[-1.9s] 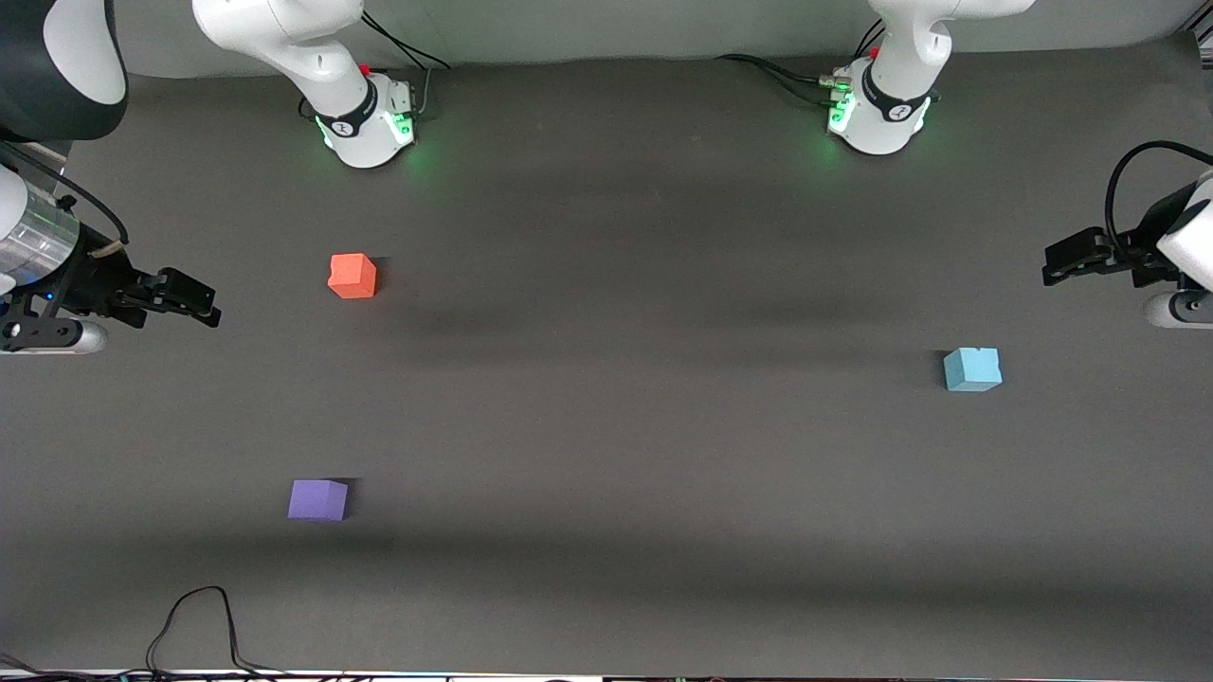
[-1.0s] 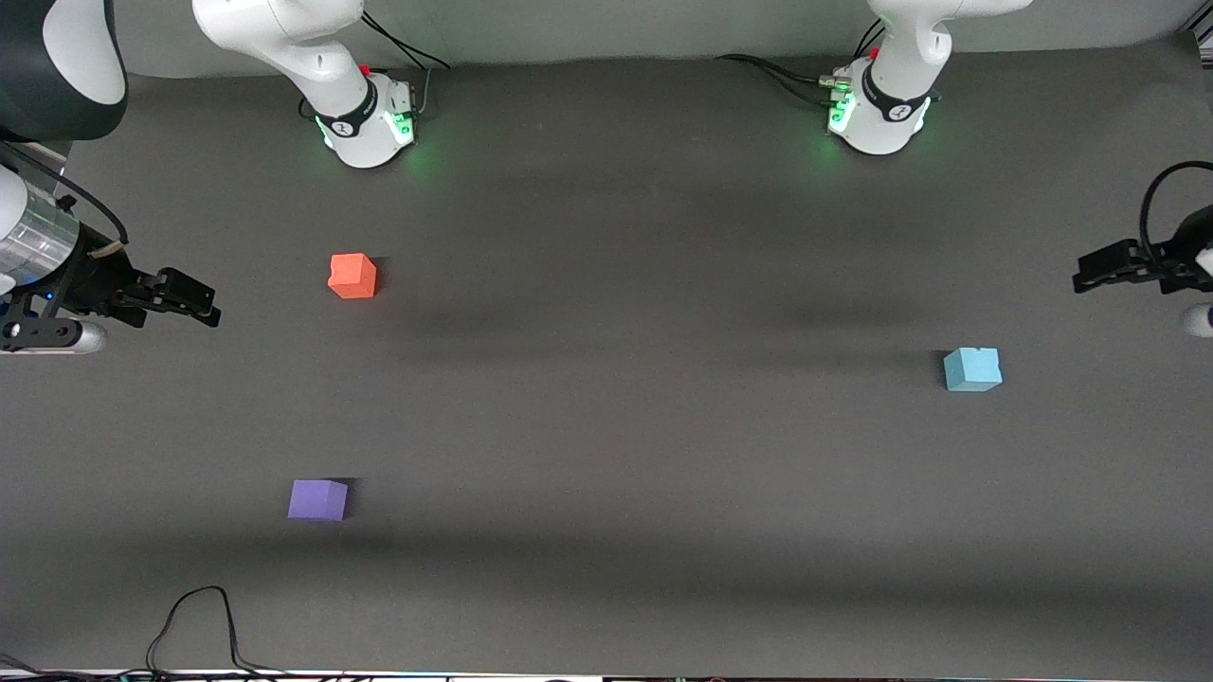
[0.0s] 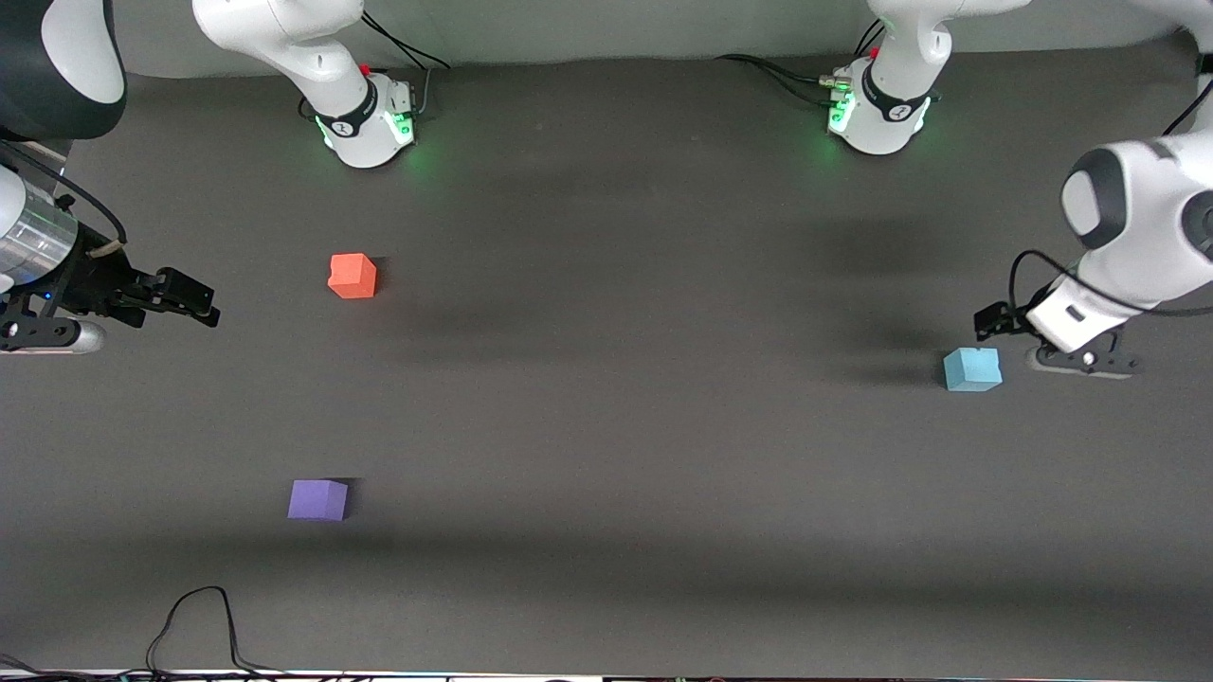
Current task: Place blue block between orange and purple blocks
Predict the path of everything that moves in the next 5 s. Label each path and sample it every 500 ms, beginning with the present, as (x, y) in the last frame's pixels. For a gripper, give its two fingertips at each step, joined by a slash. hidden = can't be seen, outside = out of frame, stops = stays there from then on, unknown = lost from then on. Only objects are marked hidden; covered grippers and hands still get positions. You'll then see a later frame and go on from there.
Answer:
light blue block: (972, 369) (972, 369) (972, 369) (970, 370) (970, 372) (974, 371) (757, 336) (639, 340) (600, 345) (601, 347) hidden
robot's left gripper: (983, 336)/(1043, 341) (953, 364)/(1008, 369) (946, 358)/(999, 366) (941, 356)/(993, 364) (950, 362)/(983, 367) (964, 357)/(1001, 361) (735, 334)/(773, 332) (580, 327)/(612, 325) (578, 336)/(611, 335) (592, 346)/(647, 343) (867, 340)/(939, 337)
robot's right gripper: (145, 320)/(213, 320) (145, 320)/(213, 320) (145, 320)/(213, 320) (145, 320)/(213, 320) (145, 320)/(213, 320) (145, 320)/(213, 320) (145, 320)/(213, 319) (146, 320)/(213, 319) (142, 324)/(210, 323) (225, 308)/(290, 308) (431, 299)/(494, 296)

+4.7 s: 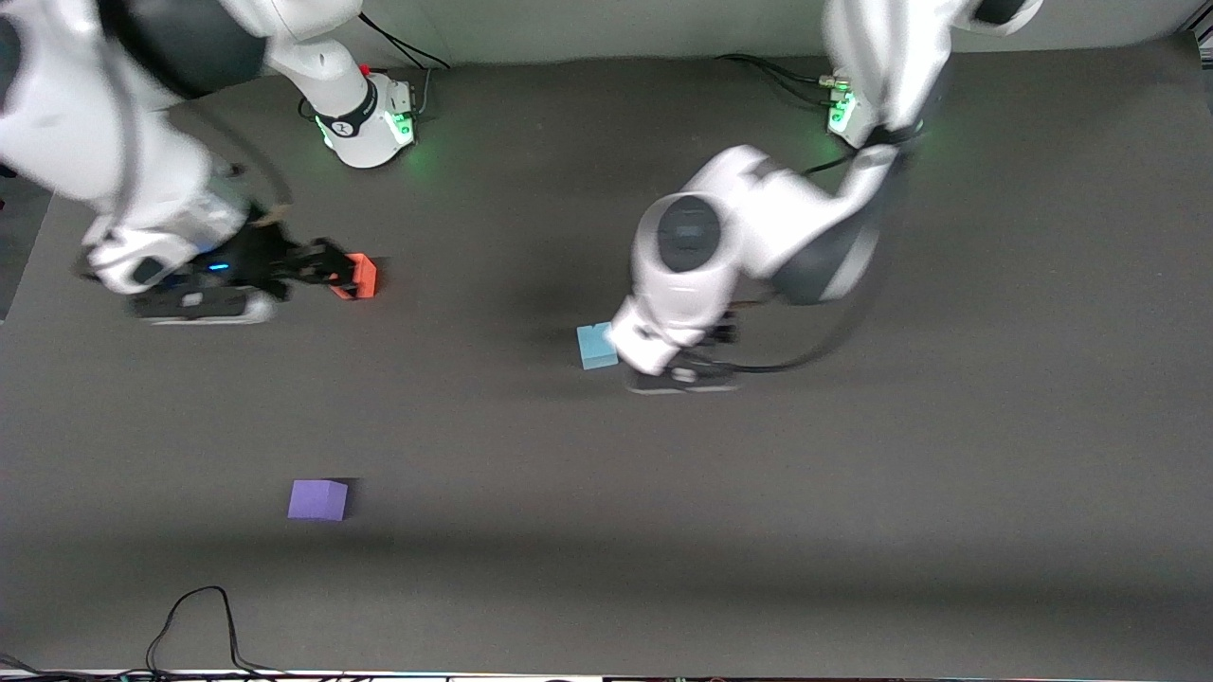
light blue block: (601, 347) hidden hidden hidden hidden hidden (396, 352) (333, 360) (337, 366) stops
robot's left gripper: (647, 351)/(709, 347) (956, 320)/(1030, 318) (1056, 278)/(1135, 278) (1057, 284)/(1137, 283) (1051, 285)/(1133, 284) (1044, 286)/(1126, 285) stops
robot's right gripper: (293, 294)/(358, 293) (501, 305)/(562, 303) (604, 324)/(655, 317) (576, 354)/(625, 347) (579, 357)/(610, 352) (515, 356)/(549, 353) (320, 357)/(356, 359) (309, 367)/(339, 366) (319, 376)/(347, 375) (313, 379)/(355, 377) (271, 377)/(317, 376)

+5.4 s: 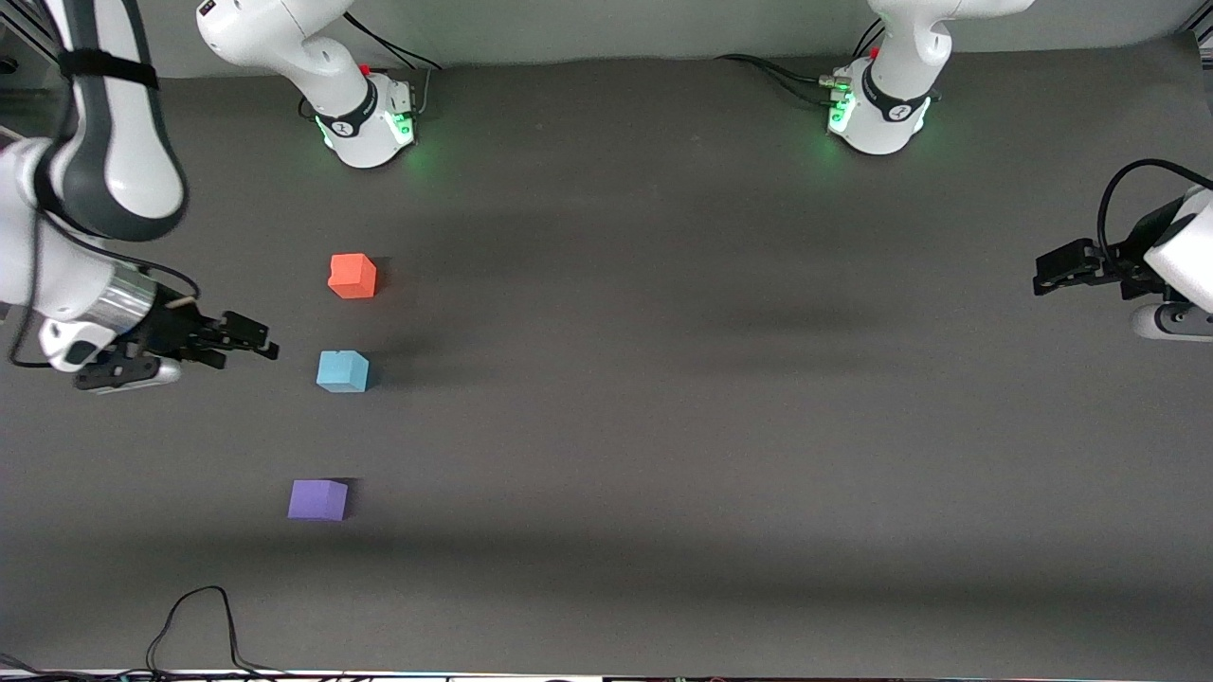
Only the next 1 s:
robot's right gripper: (225, 361)/(273, 353) (160, 308)/(224, 301) (108, 240)/(175, 238)

